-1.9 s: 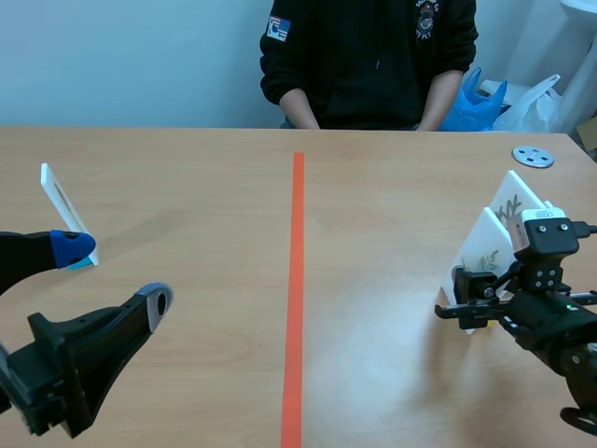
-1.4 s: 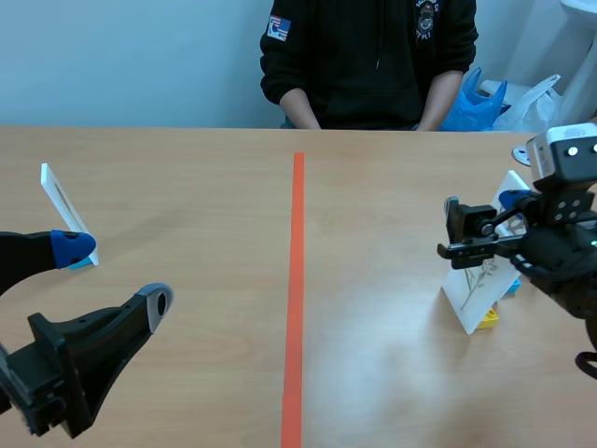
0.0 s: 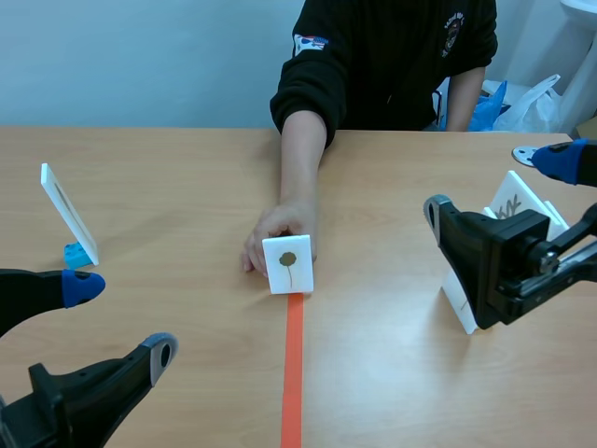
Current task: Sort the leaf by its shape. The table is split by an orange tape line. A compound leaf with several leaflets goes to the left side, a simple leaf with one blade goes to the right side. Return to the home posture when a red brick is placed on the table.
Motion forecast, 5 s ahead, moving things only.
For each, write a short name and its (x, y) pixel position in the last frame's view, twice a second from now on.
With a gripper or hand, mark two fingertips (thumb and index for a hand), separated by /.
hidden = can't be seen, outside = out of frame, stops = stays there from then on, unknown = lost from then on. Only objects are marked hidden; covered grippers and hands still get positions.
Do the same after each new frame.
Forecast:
small white card with round leaf: (288, 265) (292, 273) (292, 273) (292, 273) (292, 273) (292, 273) (292, 273) (293, 274) (294, 281) (296, 288) (183, 240)
hand on the left: (312, 259)/(269, 274) (340, 229)/(260, 247) outside outside (311, 127)/(301, 136) stops
robot's left gripper: (105, 289)/(168, 335) (110, 265)/(172, 315) (175, 263)/(228, 313) (255, 238)/(304, 285) (295, 233)/(344, 280) (277, 247)/(323, 293) (278, 252)/(324, 297) (289, 268)/(310, 287) (301, 277)/(303, 279) (298, 287)/(299, 287) (210, 235)/(211, 236)

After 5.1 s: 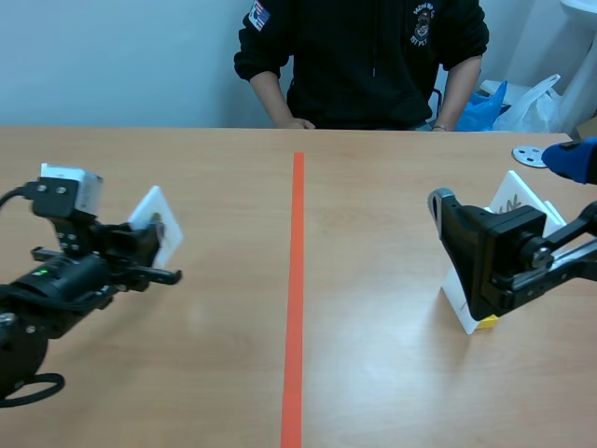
small white card with round leaf: (155, 229) (93, 259) (79, 276) stops
red and green brick flower: hidden hidden hidden hidden hidden hidden hidden (472, 106) (410, 105) (329, 166) (293, 243)
hand on the left: (314, 127)/(303, 136) (314, 127)/(303, 136) (314, 127)/(303, 136) (314, 127)/(303, 136) (316, 128)/(305, 137) (323, 128)/(314, 135) (331, 130)/(322, 138) (382, 112)/(374, 128) (419, 94)/(409, 116) (361, 168)/(313, 156) (334, 255)/(264, 215)
hand on the right: outside outside outside (433, 132)/(442, 139) (451, 115)/(456, 113) outside outside (471, 96)/(479, 97) (412, 86)/(423, 99) outside outside
robot's left gripper: (163, 229)/(164, 229) (86, 258)/(86, 258) (68, 275)/(84, 273) (38, 252)/(106, 239) (10, 200)/(85, 198) (58, 236)/(132, 254) (82, 266)/(155, 294) (80, 257)/(153, 284) stops
robot's right gripper: (441, 195)/(547, 157) (441, 196)/(547, 158) (441, 196)/(547, 158) (441, 198)/(547, 160) (441, 201)/(546, 163) (437, 220)/(540, 184) (439, 242)/(536, 211) (435, 245)/(530, 213) stops

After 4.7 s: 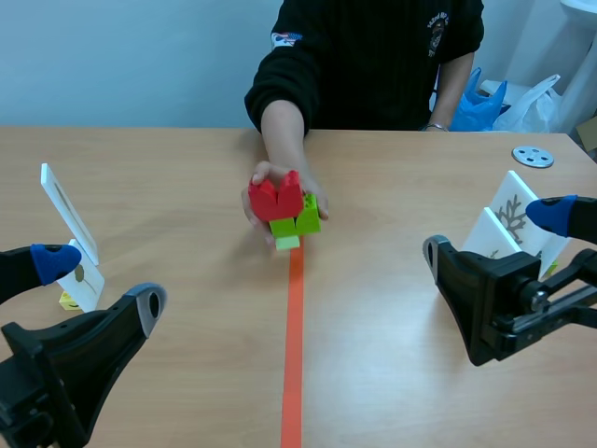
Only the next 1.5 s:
red and green brick flower: (284, 209) (298, 266) (302, 271) (300, 271)
hand on the left: (326, 217)/(255, 181) (340, 280)/(271, 238) (347, 272)/(243, 234) (326, 108)/(307, 105)

